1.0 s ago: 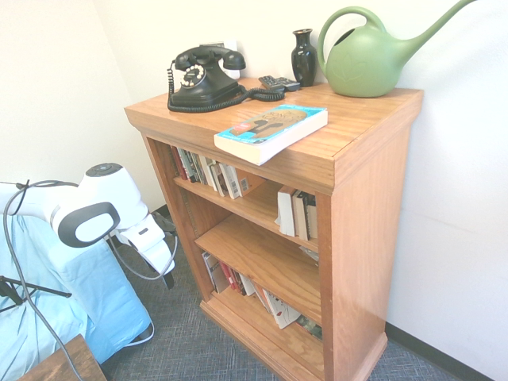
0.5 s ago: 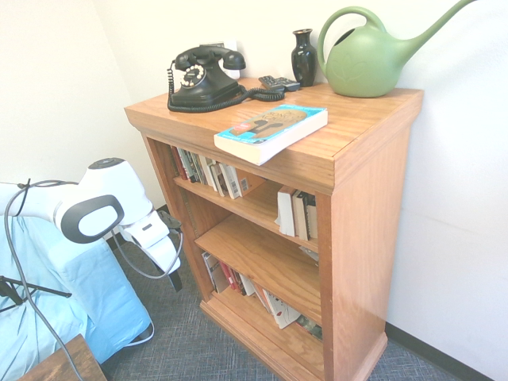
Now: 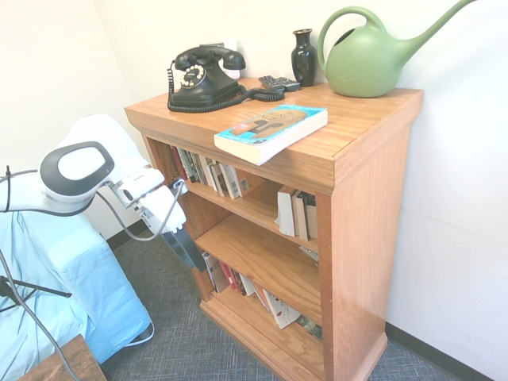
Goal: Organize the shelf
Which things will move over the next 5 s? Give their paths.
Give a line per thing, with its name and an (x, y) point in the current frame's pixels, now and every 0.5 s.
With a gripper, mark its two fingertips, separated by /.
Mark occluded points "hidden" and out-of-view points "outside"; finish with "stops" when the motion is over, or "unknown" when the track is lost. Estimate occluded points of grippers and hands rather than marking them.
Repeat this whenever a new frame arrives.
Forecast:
blue paperback book: (271, 133) (271, 133) (271, 133) (271, 133) (271, 133) (271, 133) (271, 133) (272, 132) (273, 130) (264, 127) (220, 130)
gripper: (202, 265)/(192, 263) (199, 190)/(204, 216) (192, 147)/(205, 183) (212, 135)/(224, 170) (222, 131)/(234, 166) (232, 129)/(243, 163) (237, 128)/(246, 163) (244, 134)/(246, 159) (245, 141)/(246, 152) (245, 140)/(246, 147) (204, 142)/(206, 147)

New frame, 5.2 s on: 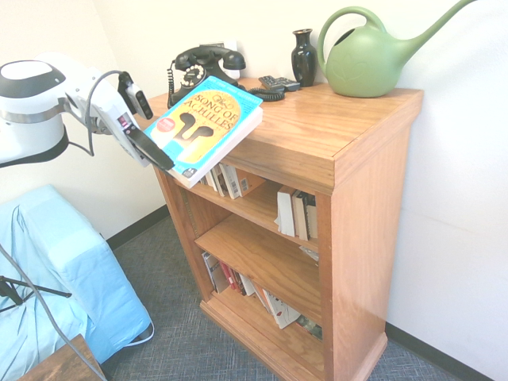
blue paperback book: (203, 131) (199, 158) (196, 186) (192, 214) (199, 214) (207, 215) (218, 212) (227, 205) (233, 198) (242, 192) (248, 188)
gripper: (176, 160)/(178, 164) (146, 221)/(147, 222) (158, 243)/(157, 242) (173, 251)/(171, 249) (185, 251)/(183, 250) (194, 252)/(191, 251) (207, 244)/(203, 242) (211, 231)/(207, 230) (216, 217)/(213, 216) (227, 206)/(224, 205) (234, 202)/(231, 201)

